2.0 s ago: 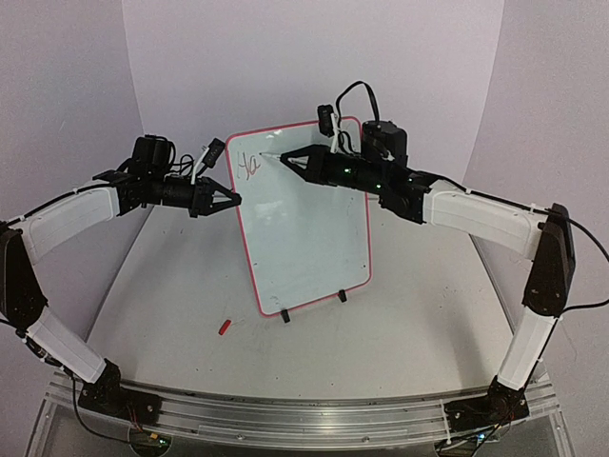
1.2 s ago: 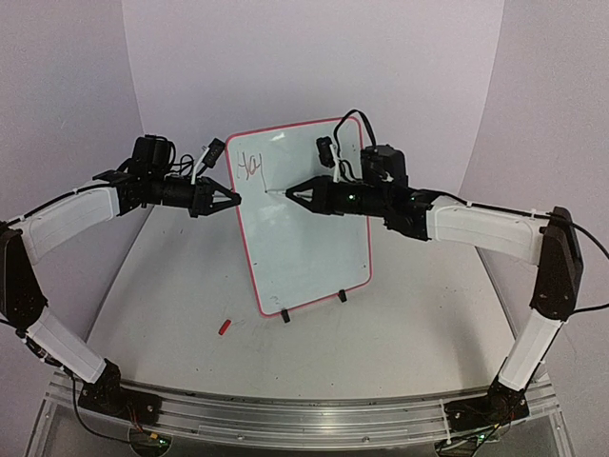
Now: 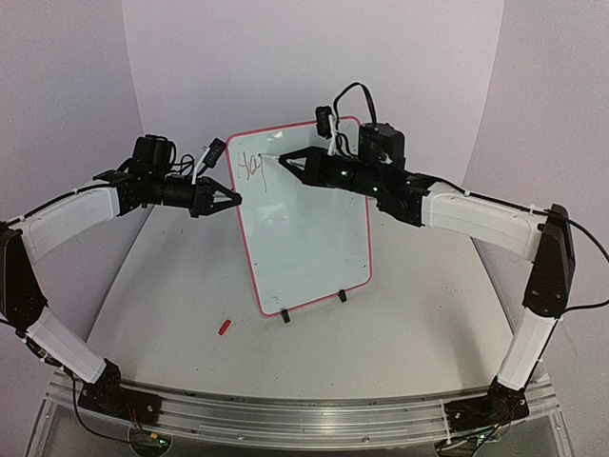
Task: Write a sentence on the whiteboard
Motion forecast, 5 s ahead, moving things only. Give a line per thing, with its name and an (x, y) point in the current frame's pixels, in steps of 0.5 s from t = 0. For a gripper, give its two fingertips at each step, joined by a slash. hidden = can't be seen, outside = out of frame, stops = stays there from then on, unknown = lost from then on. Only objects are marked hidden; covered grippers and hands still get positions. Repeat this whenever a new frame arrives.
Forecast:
white marker with red tip: (283, 159) (291, 162) (288, 169) (287, 171) (293, 161) (295, 159) (297, 159) (299, 158) stops
right gripper: (280, 156)/(279, 162) (288, 159)/(287, 165) (285, 167)/(285, 171) (284, 168)/(283, 173) (292, 157)/(290, 162) (293, 155)/(292, 161) (295, 155)/(294, 161) (297, 155)/(296, 160) stops

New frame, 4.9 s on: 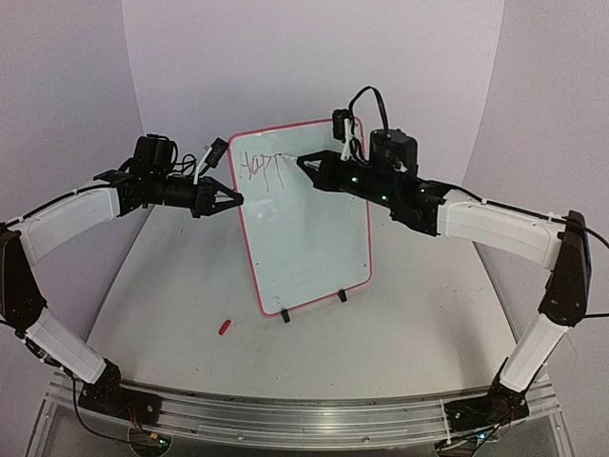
white marker with red tip: (300, 162) (302, 168) (299, 171) (305, 171) (314, 168) (312, 168) (313, 166) (315, 176) (317, 164) (314, 156) (315, 158)
right gripper: (298, 158)/(296, 164) (300, 164)/(298, 169) (297, 168)/(295, 173) (303, 167)/(302, 173) (313, 164)/(312, 170) (310, 165)/(309, 170) (311, 163)/(310, 167) (312, 173)/(312, 177) (315, 160)/(314, 166) (312, 153)/(311, 158) (313, 154)/(312, 159)

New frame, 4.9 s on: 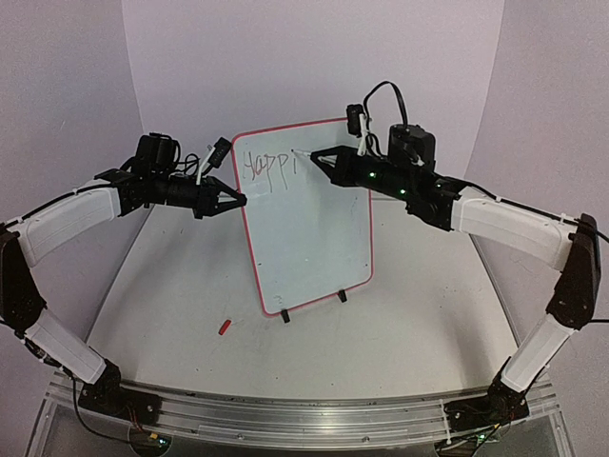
white marker with red tip: (313, 157) (322, 160) (321, 164) (321, 174) (322, 173) (323, 165) (325, 159) (329, 162) (336, 168) stops
right gripper: (311, 153)/(310, 159) (321, 156)/(319, 162) (319, 160)/(317, 166) (319, 170)/(318, 176) (320, 169)/(318, 174) (321, 161)/(320, 166) (323, 155)/(322, 160) (327, 158)/(325, 163) (334, 164)/(332, 168) stops

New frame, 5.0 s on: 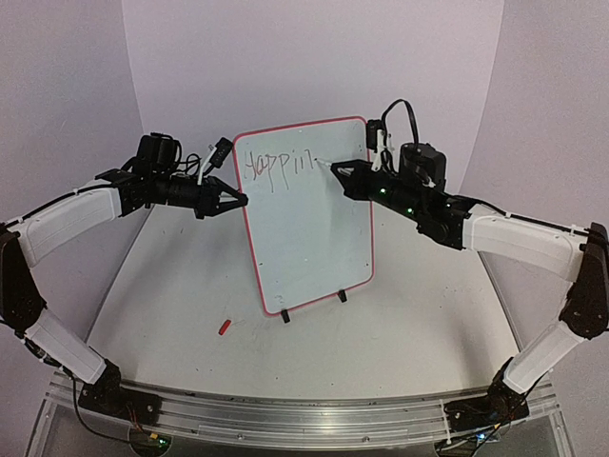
white marker with red tip: (334, 169) (337, 162) (332, 161) (336, 163) (341, 165) (346, 165) (342, 160) (341, 160) (342, 163) (344, 167) (346, 171)
right gripper: (332, 164)/(330, 169) (335, 157)/(333, 163) (330, 156)/(328, 162) (334, 158)/(333, 164) (339, 160)/(338, 166) (344, 160)/(342, 166) (340, 156)/(338, 160) (339, 155)/(338, 160) (340, 159)/(340, 164) (342, 163)/(341, 168) (344, 167)/(343, 172)

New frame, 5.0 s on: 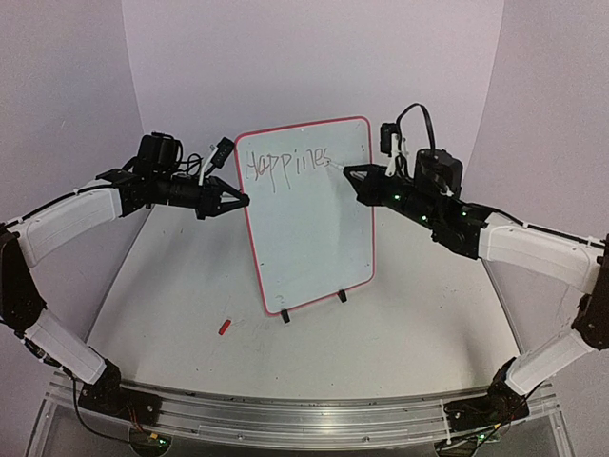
white marker with red tip: (346, 171) (351, 158) (350, 158) (346, 160) (347, 167) (351, 169) (349, 174) (357, 172) (336, 197) (294, 224) (285, 218)
right gripper: (344, 168)/(344, 172) (349, 153)/(347, 159) (348, 153)/(346, 158) (344, 155)/(343, 160) (345, 163)/(344, 168) (349, 165)/(348, 170) (348, 169)/(347, 175) (356, 168)/(354, 174) (333, 194)/(332, 199) (290, 220)/(289, 226) (281, 214)/(281, 220)

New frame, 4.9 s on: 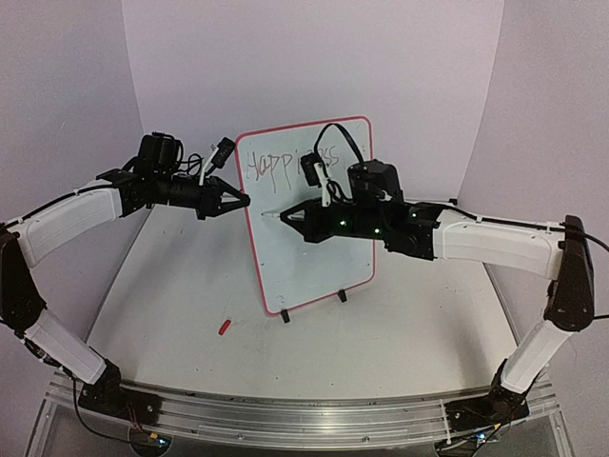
white marker with red tip: (285, 217) (286, 224) (288, 225) (285, 214) (283, 211) (285, 212) (292, 213) (295, 219) (296, 226) (296, 222) (295, 215)
right gripper: (281, 213)/(281, 219) (282, 221)/(282, 226) (284, 223)/(283, 228) (282, 211)/(281, 217) (279, 208)/(278, 213) (282, 209)/(282, 214) (288, 209)/(288, 215) (291, 216)/(290, 221) (293, 222)/(292, 228) (292, 219)/(292, 224) (291, 211)/(291, 217)

